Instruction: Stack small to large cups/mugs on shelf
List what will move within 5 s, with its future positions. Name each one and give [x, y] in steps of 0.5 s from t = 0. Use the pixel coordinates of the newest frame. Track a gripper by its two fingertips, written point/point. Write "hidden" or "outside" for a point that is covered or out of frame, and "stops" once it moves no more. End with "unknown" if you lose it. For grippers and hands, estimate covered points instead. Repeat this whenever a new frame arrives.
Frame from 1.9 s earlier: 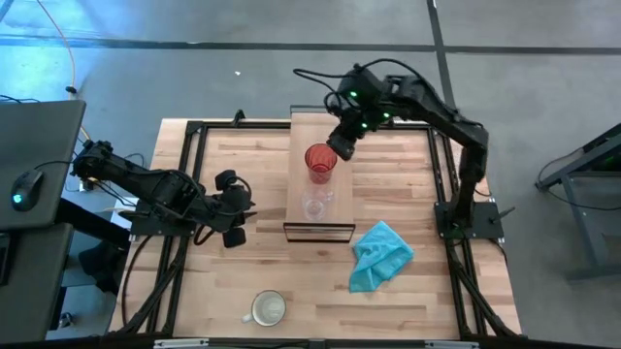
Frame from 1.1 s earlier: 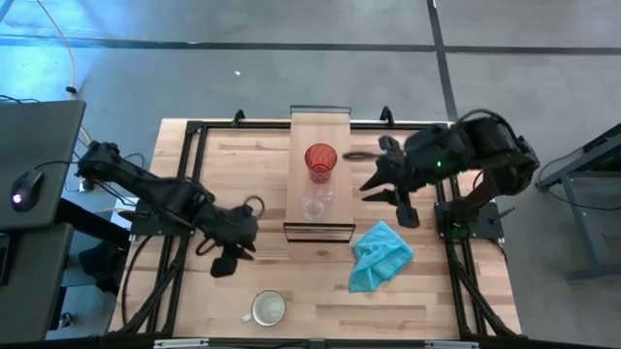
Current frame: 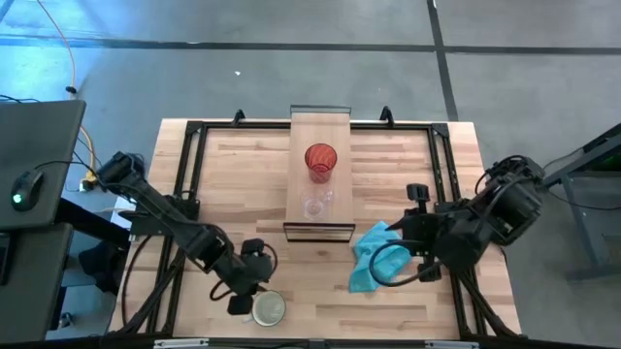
yellow and white mug: [268, 307] [268, 307] [268, 307] [266, 306] [264, 305] [262, 304] [259, 293] [262, 276] [256, 263] [250, 230] [253, 192]
robot's left gripper: [267, 283]/[266, 291] [267, 286]/[266, 293] [266, 290]/[265, 297] [266, 290]/[265, 297] [265, 289]/[265, 295] [266, 287]/[266, 289] [265, 273]/[265, 274] [266, 258]/[266, 258] [261, 244]/[261, 245] [251, 216]/[251, 216] [250, 177]/[251, 177]
robot's right gripper: [387, 240]/[386, 231] [387, 240]/[386, 231] [387, 238]/[386, 229] [386, 238]/[385, 229] [386, 238]/[385, 229] [386, 238]/[385, 229] [385, 239]/[384, 230] [385, 245]/[384, 236] [389, 252]/[388, 244] stops

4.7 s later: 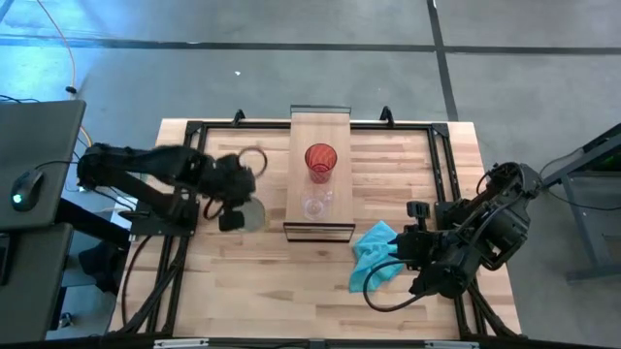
yellow and white mug: [248, 215] [256, 177] [263, 139] [274, 116] [282, 111] [293, 114] [304, 116] [312, 118] [318, 119] [315, 121] [315, 125]
robot's left gripper: [250, 199]/[250, 200] [253, 162]/[253, 163] [260, 123]/[260, 123] [272, 102]/[272, 102] [283, 95]/[283, 95] [294, 97]/[294, 98] [307, 101]/[307, 101] [314, 103]/[314, 103] [320, 103]/[320, 104] [317, 106]/[317, 107] [319, 111]/[319, 112]
robot's right gripper: [390, 254]/[389, 245] [389, 254]/[388, 246] [380, 258]/[379, 250] [376, 255]/[376, 247] [376, 253]/[377, 245] [371, 242]/[371, 234] [370, 243]/[370, 235] stops

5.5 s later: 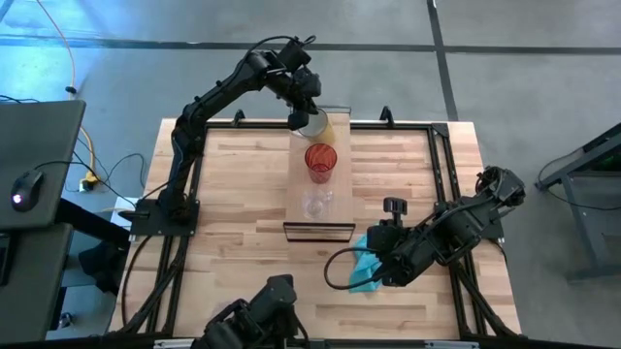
robot's left gripper: [317, 112]/[317, 113] [319, 110]/[319, 111] [320, 111]/[320, 112] [320, 110]/[320, 113] [321, 109]/[321, 111] [323, 107]/[322, 110] [322, 107]/[322, 110] [323, 109]/[323, 113] [325, 110]/[325, 113] [328, 112]/[328, 116] [329, 103]/[328, 106]

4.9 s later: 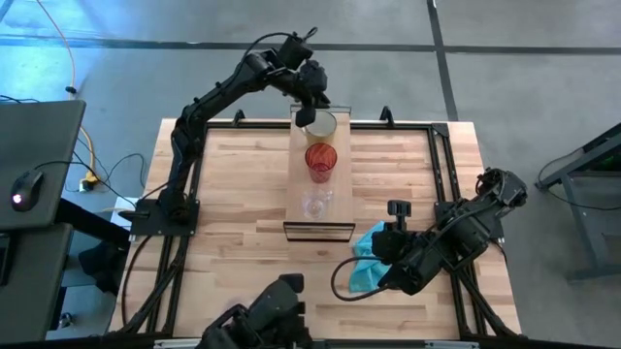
robot's left gripper: [329, 104]/[329, 108] [317, 86]/[316, 90] [265, 79]/[265, 84] [233, 105]/[232, 110] [224, 117]/[223, 123] [228, 113]/[229, 118] [238, 104]/[240, 108] [263, 124]/[264, 127] [265, 134]/[266, 137] [264, 140]/[265, 144] [268, 155]/[269, 159]
robot's right gripper: [372, 247]/[372, 239] [371, 239]/[370, 230] [392, 183]/[394, 174] [440, 142]/[441, 132] [462, 137]/[461, 127] [468, 129]/[468, 120] [472, 112]/[474, 105] [465, 124]/[467, 116] [441, 166]/[441, 157] [414, 214]/[412, 207] [403, 245]/[400, 238]

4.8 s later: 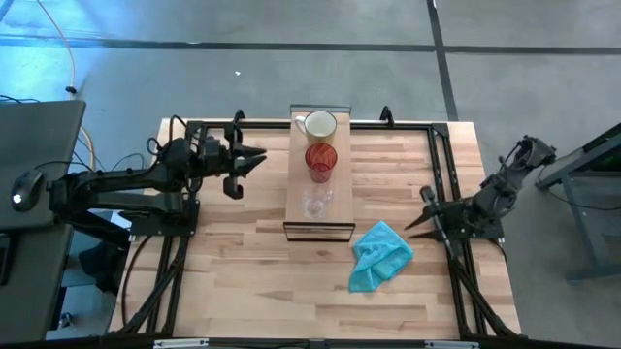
robot's left gripper: [266, 150]/[267, 155] [269, 165]/[269, 169] [270, 168]/[270, 173] [246, 175]/[246, 179] [230, 164]/[230, 168] [228, 154]/[229, 158] [226, 154]/[228, 158] [237, 182]/[236, 186] [244, 195]/[243, 199] stops
robot's right gripper: [407, 237]/[404, 229] [401, 247]/[398, 240] [401, 233]/[398, 226] [403, 213]/[402, 207] [406, 189]/[407, 183] [410, 167]/[413, 161] [412, 159]/[415, 154] [399, 186]/[400, 180] [396, 196]/[396, 189] [392, 190]/[393, 184] [392, 190]/[393, 184]

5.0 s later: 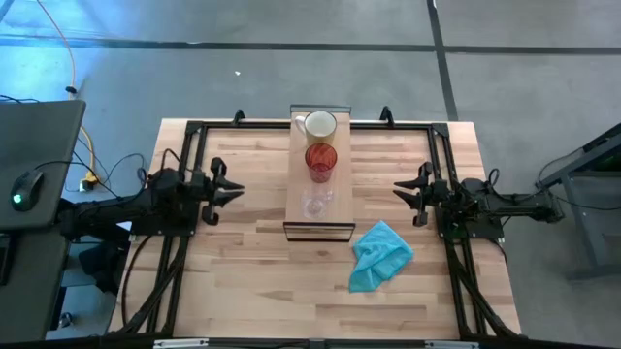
robot's left gripper: [245, 190]/[245, 194] [246, 175]/[247, 179] [252, 199]/[251, 202] [246, 183]/[245, 187] [236, 175]/[236, 179] [230, 175]/[231, 179] [237, 211]/[236, 216] [242, 213]/[241, 217] [243, 206]/[243, 210] stops
robot's right gripper: [392, 190]/[393, 184] [392, 190]/[393, 184] [391, 191]/[392, 185] [391, 192]/[392, 186] [391, 191]/[392, 185] [391, 191]/[392, 185] [391, 191]/[392, 185] [391, 191]/[391, 186] [389, 198]/[389, 192] [389, 205]/[389, 199] [391, 214]/[390, 207]

